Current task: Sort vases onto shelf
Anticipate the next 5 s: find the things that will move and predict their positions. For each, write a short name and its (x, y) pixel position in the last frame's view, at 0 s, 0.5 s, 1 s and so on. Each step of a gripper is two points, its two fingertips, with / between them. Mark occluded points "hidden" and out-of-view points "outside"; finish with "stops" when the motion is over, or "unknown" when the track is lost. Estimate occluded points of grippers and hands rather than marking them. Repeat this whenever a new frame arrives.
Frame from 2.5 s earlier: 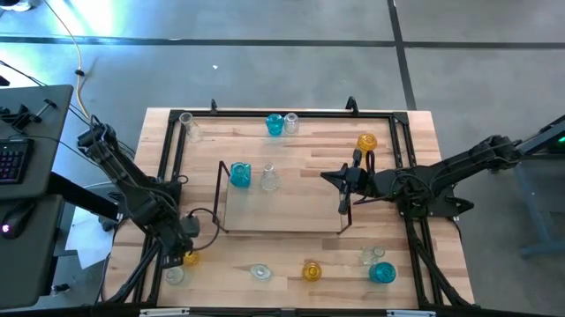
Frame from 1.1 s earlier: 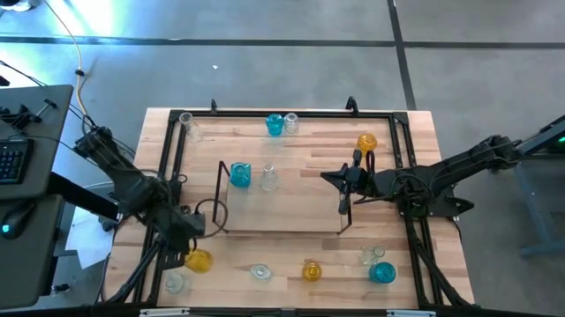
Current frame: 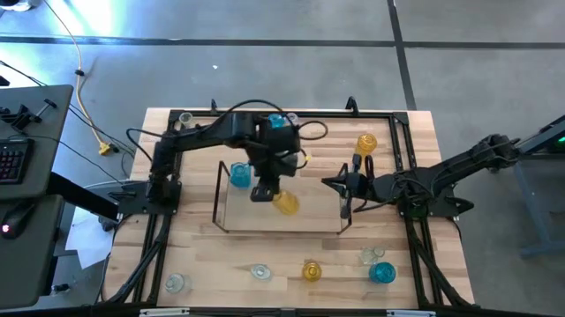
robot's left gripper: (277, 192)/(277, 192) (282, 188)/(282, 189) (284, 195)/(284, 195) (286, 195)/(286, 196) (286, 194)/(287, 198) (285, 194)/(285, 200) (287, 186)/(286, 192) (291, 206)/(291, 207) (291, 231)/(291, 231) (263, 218)/(263, 218) (239, 200)/(239, 200)
robot's right gripper: (321, 181)/(321, 181) (322, 187)/(322, 187) (322, 187)/(322, 187) (322, 187)/(322, 187) (322, 187)/(322, 187) (322, 187)/(322, 187) (322, 187)/(322, 187) (322, 187)/(322, 187) (322, 188)/(322, 187) (307, 195)/(308, 187) (281, 213)/(286, 196)

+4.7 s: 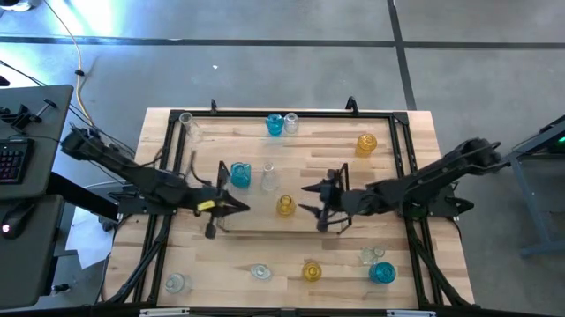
amber glass vase: (286, 206) (286, 206) (286, 203) (287, 191) (292, 182) stops
robot's left gripper: (250, 208)/(250, 208) (237, 201)/(237, 201) stops
robot's right gripper: (297, 205)/(300, 191) (281, 206)/(289, 191) (281, 203)/(286, 192) (282, 191)/(285, 184) (290, 180)/(294, 173) (290, 177)/(294, 171) stops

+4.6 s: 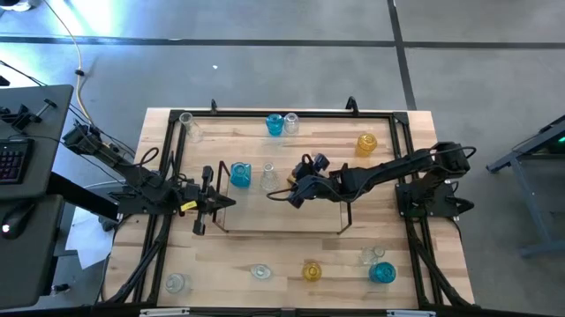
robot's left gripper: (236, 203)/(236, 203) (236, 203)/(236, 203) (236, 197)/(236, 197) (236, 178)/(236, 178) (237, 146)/(237, 146) (228, 117)/(228, 117) (209, 109)/(212, 112) (190, 114)/(194, 118) stops
robot's right gripper: (287, 180)/(295, 169) (285, 179)/(293, 168) (279, 180)/(286, 167) (315, 178)/(317, 174) (315, 177)/(315, 176) (320, 157)/(320, 157) (321, 153)/(321, 153) stops

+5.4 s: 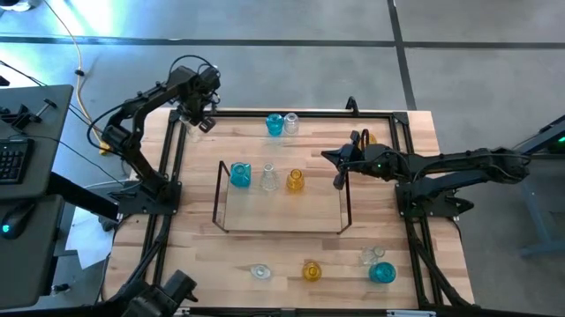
tall clear glass vase: (191, 128) (192, 124) (208, 118) (236, 137) (265, 177) (279, 204) (281, 200) stops
robot's left gripper: (187, 120)/(191, 123) (185, 120)/(185, 120) (194, 112)/(194, 112) (211, 128)/(211, 128) (249, 168)/(249, 169) (267, 198)/(267, 198) (274, 202)/(274, 202) (275, 200)/(274, 200) (276, 194)/(273, 199) (280, 192)/(276, 199) (281, 199)/(280, 202)
robot's right gripper: (321, 153)/(321, 153) (320, 153)/(320, 153) (320, 153)/(320, 153) (317, 162)/(317, 162) (317, 164)/(317, 164) (317, 165)/(317, 165) stops

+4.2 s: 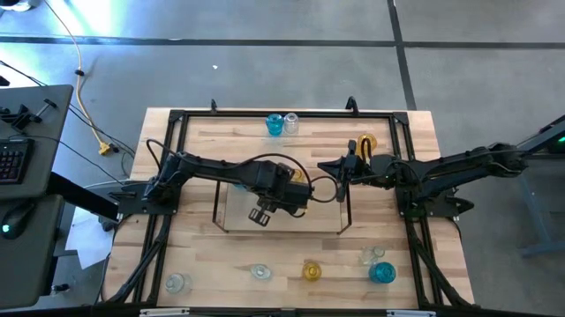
tall clear glass vase: (280, 197) (280, 197) (280, 197) (280, 197) (280, 197) (280, 197) (280, 197) (298, 185) (320, 170) stops
robot's left gripper: (277, 193)/(273, 200) (279, 190)/(275, 197) (272, 203)/(272, 203) (244, 187)/(244, 187) (235, 182)/(235, 182) stops
robot's right gripper: (317, 165)/(317, 165) (317, 167)/(318, 163) (316, 172)/(317, 165) (297, 190)/(298, 179) (276, 206)/(281, 187) (272, 205)/(279, 187) (272, 202)/(276, 191) (288, 194)/(292, 184) (311, 166)/(318, 159) (315, 166)/(322, 160) (315, 167)/(323, 162)

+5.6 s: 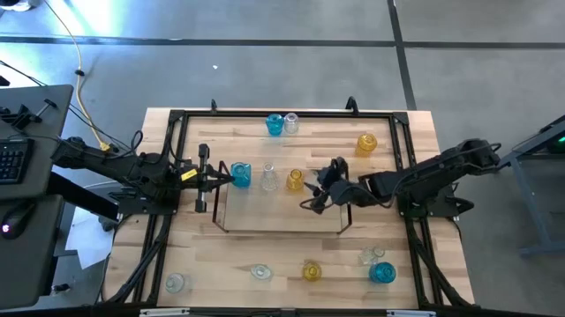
robot's left gripper: (235, 179)/(235, 179) (235, 179)/(235, 179) (235, 179)/(235, 179) (235, 178)/(235, 178) (235, 178)/(235, 178) (235, 178)/(235, 178) (235, 178)/(235, 178) (241, 179)/(241, 179) (243, 170)/(243, 170) (243, 154)/(243, 154) (238, 149)/(238, 149)
robot's right gripper: (304, 181)/(309, 173) (303, 180)/(308, 171) (309, 179)/(314, 168) (315, 176)/(321, 166) (317, 176)/(324, 164) (319, 175)/(326, 161) (320, 174)/(326, 159) (329, 176)/(335, 161) (336, 174)/(338, 170) (333, 154)/(333, 154) (320, 131)/(320, 131)

